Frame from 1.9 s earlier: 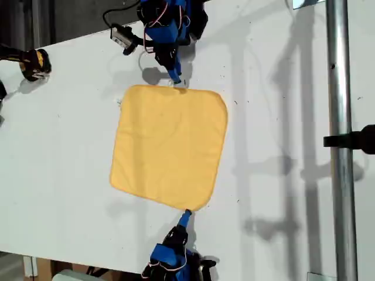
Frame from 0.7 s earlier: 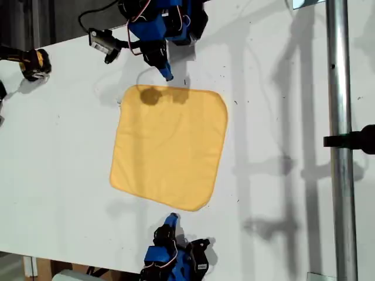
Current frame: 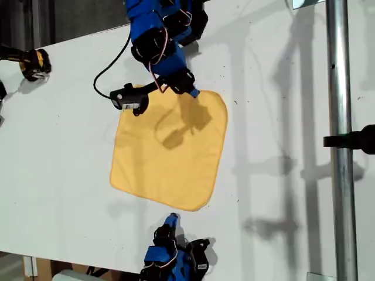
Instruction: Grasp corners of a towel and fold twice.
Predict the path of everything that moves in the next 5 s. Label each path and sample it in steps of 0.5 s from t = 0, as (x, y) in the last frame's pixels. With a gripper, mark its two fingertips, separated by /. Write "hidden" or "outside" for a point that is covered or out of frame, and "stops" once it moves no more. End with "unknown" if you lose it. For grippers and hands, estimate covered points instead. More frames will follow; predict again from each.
robot's left gripper: (178, 216)/(178, 216) (178, 216)/(178, 216) (178, 216)/(178, 216) (178, 216)/(178, 216) (178, 216)/(178, 216) (178, 216)/(178, 216) (178, 216)/(178, 216) (176, 215)/(176, 215) (175, 213)/(175, 213) (186, 211)/(186, 211) (183, 214)/(171, 198)
robot's right gripper: (196, 93)/(196, 93) (203, 97)/(193, 106) (202, 90)/(184, 109) (208, 93)/(191, 109) (208, 97)/(192, 111) (211, 97)/(198, 107) (213, 102)/(213, 102) (214, 103)/(214, 104) (214, 104)/(214, 104) (214, 106)/(214, 106) (214, 107)/(214, 108)

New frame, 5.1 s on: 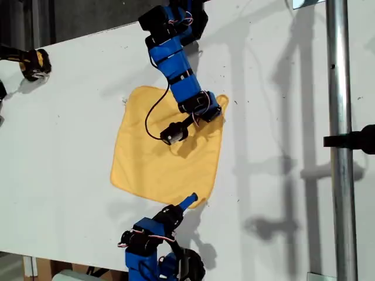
yellow towel: (169, 146) (169, 146) (169, 146) (169, 146) (166, 146) (166, 145) (179, 146) (169, 145) (162, 143) (154, 141) (143, 138)
robot's left gripper: (183, 214)/(170, 197) (189, 214)/(178, 199) (194, 213)/(183, 200) (193, 215)/(185, 207) (193, 215)/(193, 214) (194, 210)/(193, 209) (203, 210)/(203, 210) (191, 208)/(191, 207) (162, 202)/(161, 202) (134, 194)/(134, 193) (112, 189)/(112, 189)
robot's right gripper: (214, 108)/(214, 108) (214, 107)/(214, 108) (214, 107)/(213, 107) (214, 106)/(214, 106) (214, 105)/(213, 105) (211, 103)/(211, 103) (221, 106)/(221, 106) (206, 104)/(205, 105) (168, 96)/(168, 96) (144, 92)/(144, 92) (124, 85)/(124, 86)

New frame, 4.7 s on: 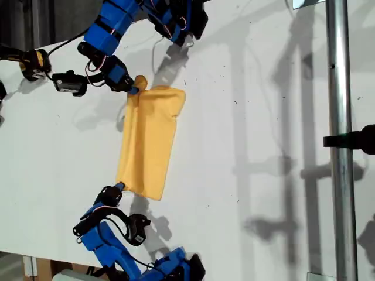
yellow towel: (149, 139) (137, 136) (141, 137) (146, 139) (149, 139) (150, 138) (150, 138) (150, 138) (150, 138) (150, 139) (147, 139)
robot's left gripper: (125, 190)/(124, 190) (110, 189)/(109, 189) (123, 193)/(122, 193) (138, 197)/(137, 197) (147, 198)/(147, 198) (143, 203)/(135, 198) (139, 210)/(127, 204) (162, 214)/(151, 209) (168, 215)/(159, 212) stops
robot's right gripper: (135, 88)/(135, 89) (116, 85)/(116, 85) (133, 91)/(132, 91) (155, 90)/(155, 90) (166, 88)/(166, 88) (160, 83)/(144, 90) (152, 64)/(133, 64) (167, 67)/(149, 64) (169, 75)/(150, 71) (164, 87)/(148, 84) (149, 97)/(144, 96)

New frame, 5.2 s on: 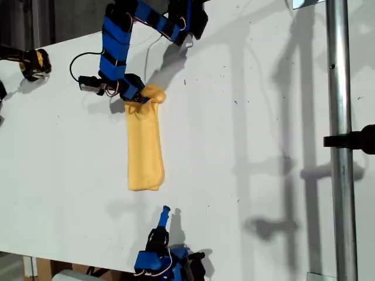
yellow towel: (145, 138) (151, 112) (153, 118) (153, 124) (152, 127) (150, 130) stops
robot's left gripper: (170, 215)/(161, 211) (170, 214)/(160, 211) (170, 214)/(160, 211) (170, 214)/(160, 211) (170, 214)/(161, 211) (170, 214)/(161, 211) (170, 213)/(162, 210) (172, 211)/(164, 209) (179, 208)/(173, 207) (183, 216)/(177, 214) (183, 216)/(177, 214)
robot's right gripper: (148, 94)/(147, 94) (153, 67)/(152, 67) (154, 84)/(153, 84) (146, 113)/(145, 113) (145, 127)/(145, 127) (136, 138)/(114, 141) (134, 108)/(120, 109) (168, 79)/(166, 79) (178, 74)/(172, 73) stops

